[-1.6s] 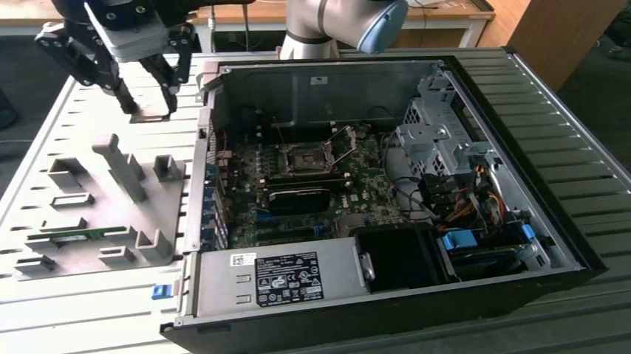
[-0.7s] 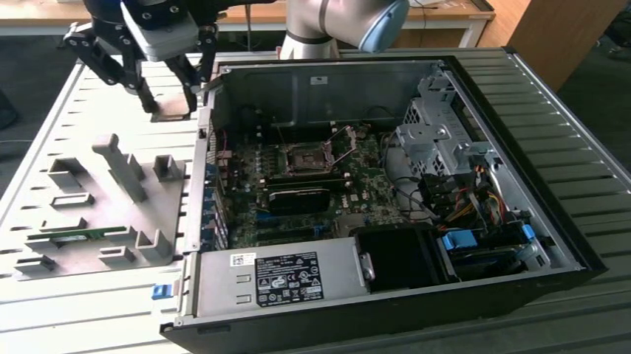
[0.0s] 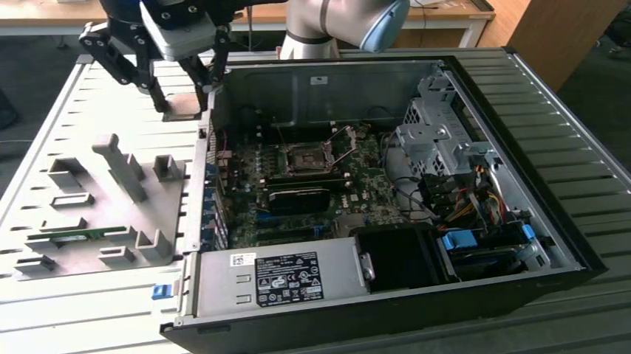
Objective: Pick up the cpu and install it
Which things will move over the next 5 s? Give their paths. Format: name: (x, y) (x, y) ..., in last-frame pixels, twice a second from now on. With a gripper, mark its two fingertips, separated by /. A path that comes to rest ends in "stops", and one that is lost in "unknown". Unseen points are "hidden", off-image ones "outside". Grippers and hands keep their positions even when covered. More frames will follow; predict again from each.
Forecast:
silver square CPU: (182, 107) (192, 107) (202, 106) (211, 105) (220, 105) (229, 104) (237, 104) (245, 104) (253, 104) (259, 103) (265, 103)
gripper: (205, 117)/(168, 120) (215, 117)/(178, 119) (224, 116)/(187, 118) (232, 115)/(196, 118) (241, 115)/(205, 117) (249, 114)/(213, 116) (257, 113)/(221, 116) (265, 113)/(230, 115) (272, 112)/(237, 115) (278, 112)/(243, 114) (285, 111)/(250, 114)

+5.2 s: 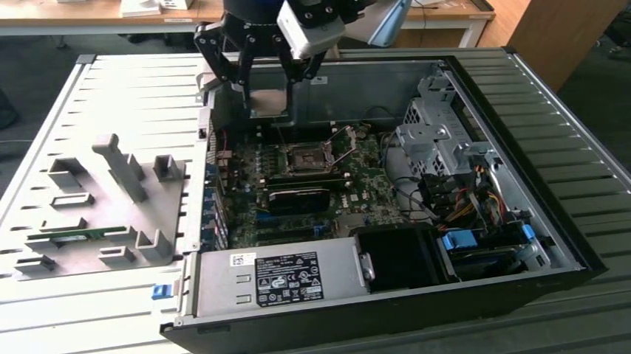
silver square CPU: (268, 103) (275, 102) (280, 102) (285, 102) (290, 102) (294, 102) (300, 100) (308, 97) (311, 93) (315, 89) (319, 87)
gripper: (288, 111)/(253, 113) (294, 110)/(259, 113) (298, 110)/(264, 113) (303, 110)/(269, 112) (308, 109)/(274, 111) (313, 108)/(279, 110) (318, 106)/(284, 109) (325, 103)/(292, 105) (328, 98)/(296, 100) (331, 94)/(299, 96) (335, 92)/(303, 94)

